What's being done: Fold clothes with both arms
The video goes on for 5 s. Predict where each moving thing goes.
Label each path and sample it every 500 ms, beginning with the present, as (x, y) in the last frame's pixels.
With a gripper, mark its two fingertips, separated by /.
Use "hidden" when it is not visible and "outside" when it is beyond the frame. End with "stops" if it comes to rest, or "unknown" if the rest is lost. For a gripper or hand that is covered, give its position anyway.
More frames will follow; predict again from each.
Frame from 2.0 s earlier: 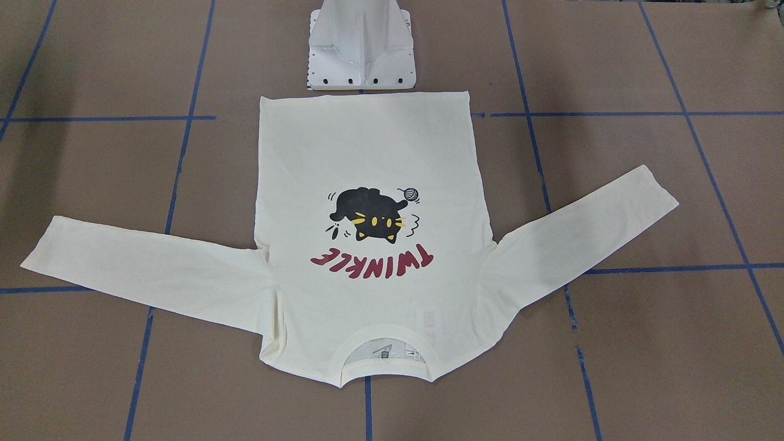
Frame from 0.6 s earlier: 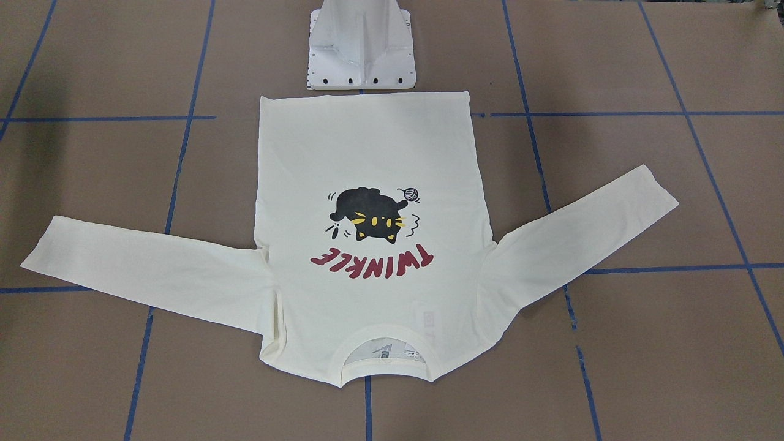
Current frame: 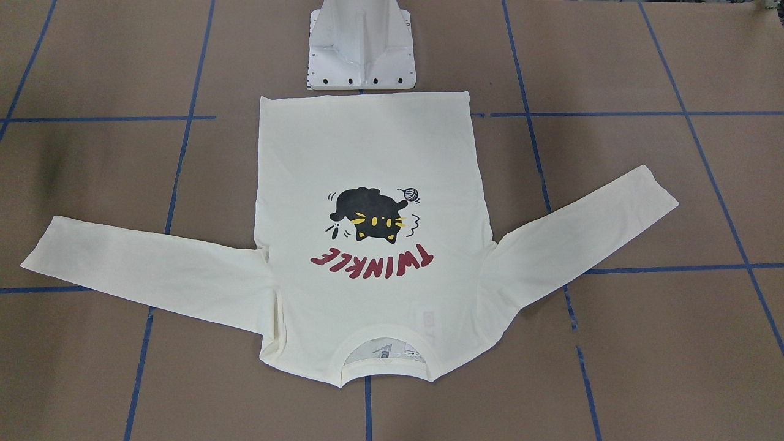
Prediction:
cream long-sleeve shirt with cat print: (369, 240) (369, 240) (369, 240) (369, 240) (369, 240) (370, 240) (374, 240) (381, 239) (387, 239) (391, 237) (394, 236)
robot's right gripper: outside (31, 248)/outside (40, 254)/(2, 261) (53, 256)/(20, 262) (47, 264)/(40, 265) (44, 271)/(43, 271) (51, 268)/(50, 268) (167, 280)/(166, 280) (314, 306)/(313, 306) (398, 285)/(397, 284) (453, 264)/(452, 263)

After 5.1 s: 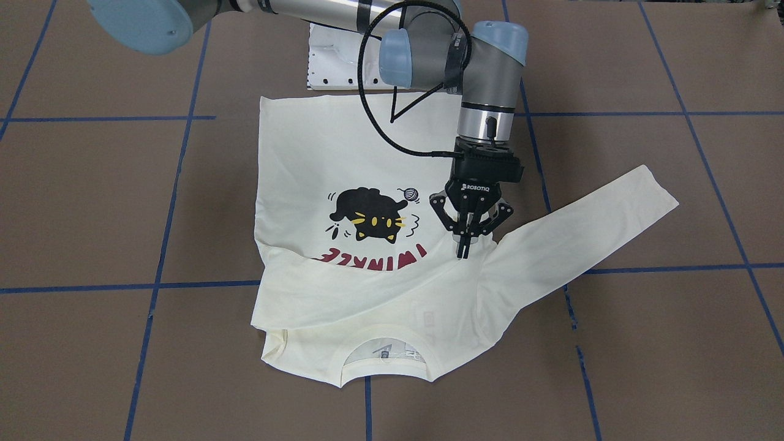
robot's left gripper: outside outside outside outside (768, 213)/(712, 190) (725, 202)/(677, 183) (685, 190)/(644, 173) (673, 186)/(635, 171) (665, 183)/(634, 170) (664, 181)/(634, 167) (657, 180)/(633, 169)
robot's right gripper: (459, 259)/(458, 259) (481, 240)/(479, 240) (508, 236)/(470, 234) (476, 268)/(418, 261) (307, 282)/(240, 286) (95, 264)/(23, 287) (8, 229)/outside (4, 224)/outside stops

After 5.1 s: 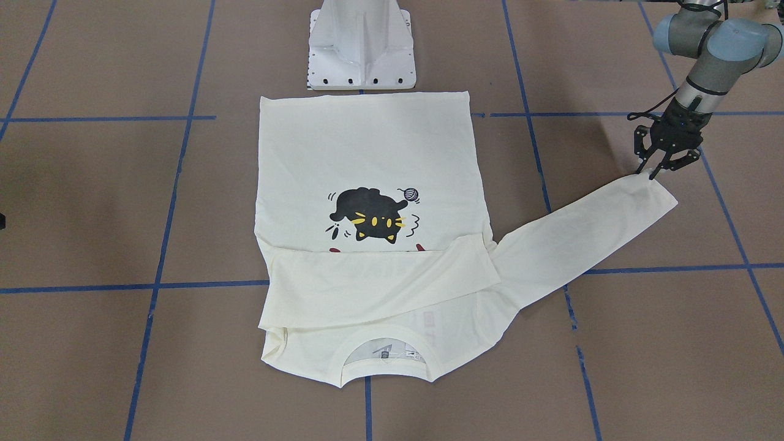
cream long-sleeve shirt with cat print: (394, 235) (394, 236) (394, 236) (387, 236) (379, 236) stops
robot's left gripper: (652, 179)/(636, 171) (642, 175)/(642, 175) (636, 208)/(635, 207) (568, 258)/(567, 258) (444, 286)/(443, 286) (346, 259)/(345, 259) (310, 236)/(309, 236) (296, 236)/(286, 232) (324, 231)/(278, 215) (416, 226)/(368, 206) (516, 238)/(466, 215)
robot's right gripper: (3, 224)/outside (1, 222)/outside outside outside outside outside outside outside outside (24, 227)/outside (190, 237)/(130, 257)

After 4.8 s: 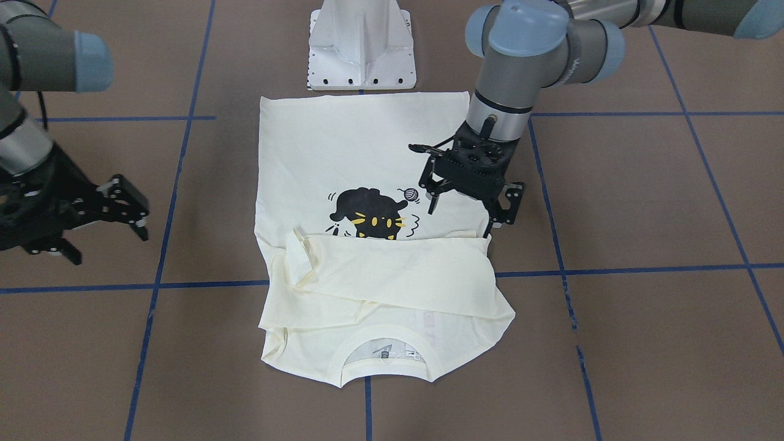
robot's left gripper: (483, 234)/(434, 212) (560, 237)/(508, 214) (594, 230)/(544, 204) (599, 229)/(549, 203) (599, 229)/(549, 203) (598, 229)/(549, 203) (597, 229)/(548, 203) (596, 229)/(546, 203) (594, 228)/(544, 202) (591, 220)/(540, 195) (581, 183)/(532, 164)
robot's right gripper: (142, 237)/(80, 259) (245, 240)/(190, 254) (302, 246)/(255, 253) (325, 262)/(291, 261) (324, 273)/(296, 270) (318, 274)/(298, 271) (296, 279)/(296, 279) (267, 276)/(267, 276) (272, 276)/(257, 277) (301, 265)/(251, 271) (292, 188)/(242, 191)

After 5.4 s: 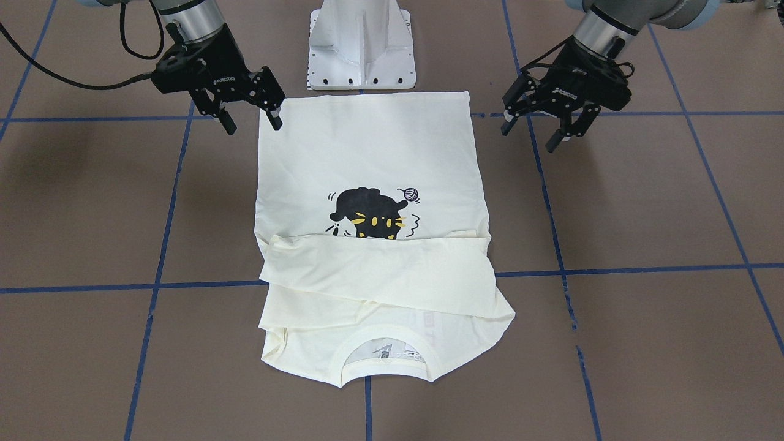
robot's left gripper: (548, 151)/(506, 135) (496, 125)/(467, 119) (475, 102)/(455, 101) (477, 95)/(457, 95) (474, 94)/(456, 94) (470, 95)/(453, 95) (466, 97)/(451, 97) (459, 97)/(458, 97) (455, 93)/(454, 93) (449, 85)/(448, 85) (448, 83)/(447, 83)
robot's right gripper: (279, 131)/(237, 135) (277, 95)/(243, 95) (279, 90)/(248, 88) (280, 89)/(248, 88) (281, 88)/(249, 87) (282, 86)/(251, 86) (282, 86)/(251, 86) (283, 86)/(252, 86) (281, 92)/(250, 89) (275, 92)/(245, 87) (273, 97)/(246, 93)

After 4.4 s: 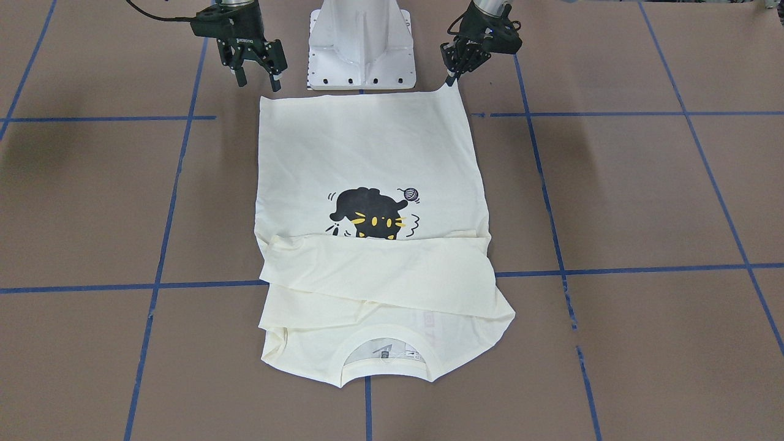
cream long-sleeve shirt with cat print: (372, 235) (372, 235) (372, 235) (372, 235) (372, 235) (372, 235) (372, 235) (372, 235) (372, 235) (372, 229) (371, 217)
robot's right gripper: (276, 92)/(245, 87) (273, 96)/(245, 92) (273, 99)/(250, 96) (272, 103)/(252, 100) (272, 104)/(249, 101) (274, 106)/(255, 103) (271, 108)/(258, 106) (270, 109)/(257, 107) (269, 108)/(259, 107) (263, 108)/(263, 108) (260, 96)/(260, 96)

